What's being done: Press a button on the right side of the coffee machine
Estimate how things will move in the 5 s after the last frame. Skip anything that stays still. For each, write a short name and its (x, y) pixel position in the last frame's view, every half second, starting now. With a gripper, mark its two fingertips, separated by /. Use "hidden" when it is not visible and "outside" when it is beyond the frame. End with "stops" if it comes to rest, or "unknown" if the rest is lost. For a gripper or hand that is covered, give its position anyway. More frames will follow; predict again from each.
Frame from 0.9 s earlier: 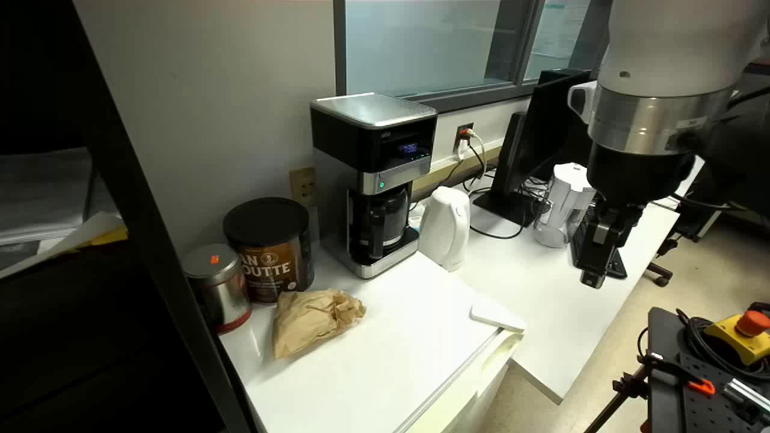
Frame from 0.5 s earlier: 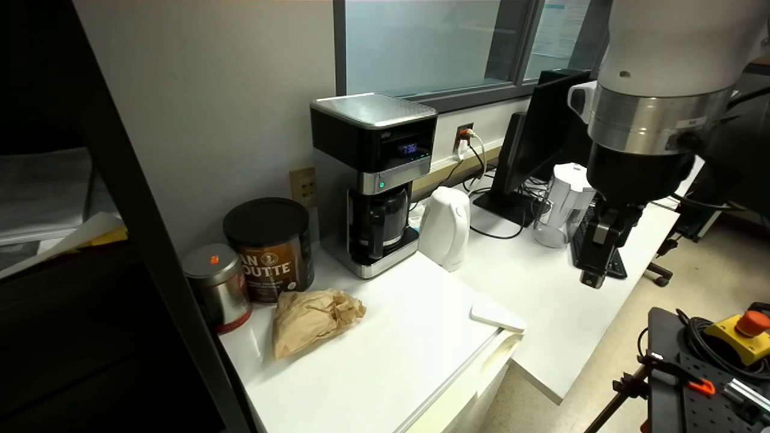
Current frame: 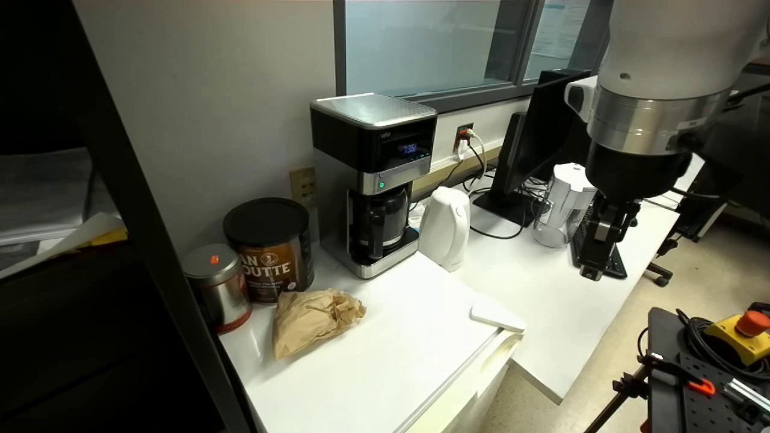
gripper: (609, 228)/(586, 272) (594, 207)/(584, 251) (569, 189)/(565, 205) (527, 176)/(527, 176) (496, 167)/(496, 168) (466, 163)/(466, 163) (445, 164)/(445, 164) (435, 162)/(435, 162) (427, 165)/(427, 165) stops

